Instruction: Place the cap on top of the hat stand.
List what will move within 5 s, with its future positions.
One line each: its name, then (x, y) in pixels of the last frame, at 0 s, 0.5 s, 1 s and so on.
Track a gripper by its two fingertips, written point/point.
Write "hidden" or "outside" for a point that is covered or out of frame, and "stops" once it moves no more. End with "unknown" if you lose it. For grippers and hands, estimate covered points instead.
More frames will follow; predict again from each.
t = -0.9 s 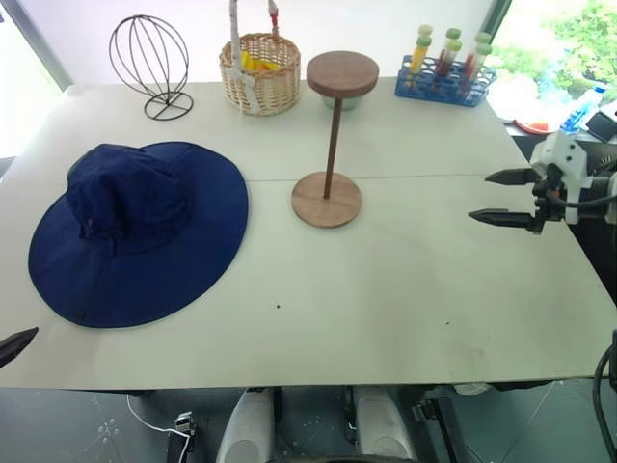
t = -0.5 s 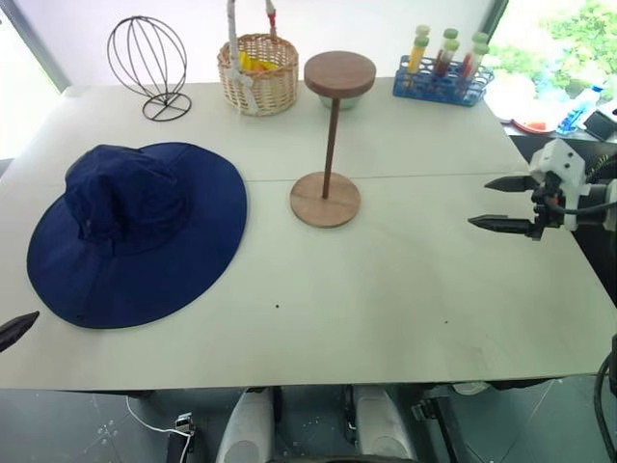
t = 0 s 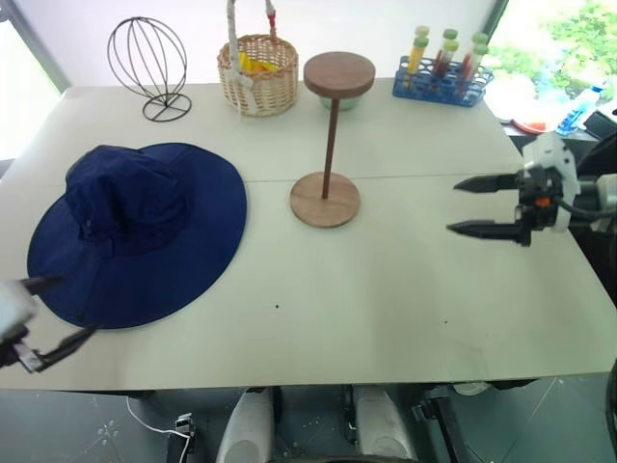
navy blue sun hat: (138, 232) (138, 232) (148, 231) (152, 214) (157, 199) (153, 187) (200, 138) (247, 88) (307, 46) (376, 46) (334, 90)
left gripper: (66, 279)/(99, 326) (100, 290)/(124, 335) (115, 284)/(135, 320) (108, 252)/(131, 289) (126, 220)/(143, 258) (135, 231)/(138, 238) outside outside outside outside (254, 16)/(255, 24)
right gripper: (453, 187)/(445, 227) (411, 214)/(410, 262) (411, 204)/(411, 256) (415, 190)/(410, 241) (413, 179)/(405, 231) (422, 174)/(412, 223) (446, 156)/(431, 205) (470, 139)/(450, 188) (496, 119)/(471, 169) (572, 84)/(539, 129) (590, 95)/(556, 132)

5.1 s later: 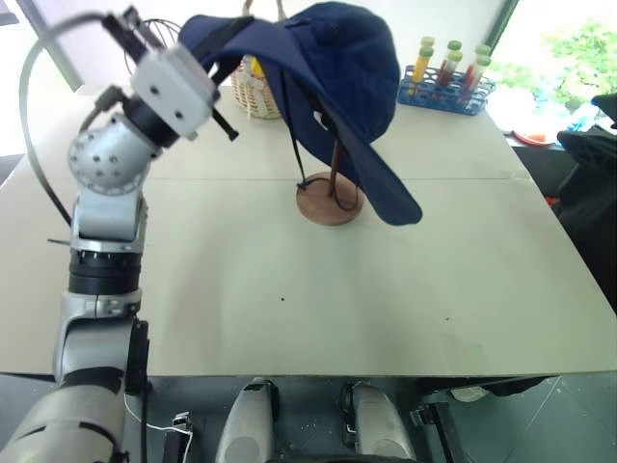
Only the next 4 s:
navy blue sun hat: (320, 101) (321, 148) (332, 157) (344, 150) (335, 155) (332, 154) (324, 149) (330, 152) (327, 153)
left gripper: (254, 16)/(255, 24) (241, 149)/(239, 154) (245, 179)/(251, 200) (201, 159)/(219, 199) (115, 155)/(131, 186) (148, 159)/(144, 200) (161, 150)/(156, 189) (164, 152)/(161, 189) (167, 151)/(166, 189)
right gripper: (591, 99)/(556, 135) (571, 98)/(538, 134) (538, 128)/(507, 166) (515, 133)/(488, 177) (476, 142)/(460, 199) (387, 206)/(372, 268) (344, 202)/(326, 237) (355, 214)/(354, 227) (370, 188)/(362, 230)

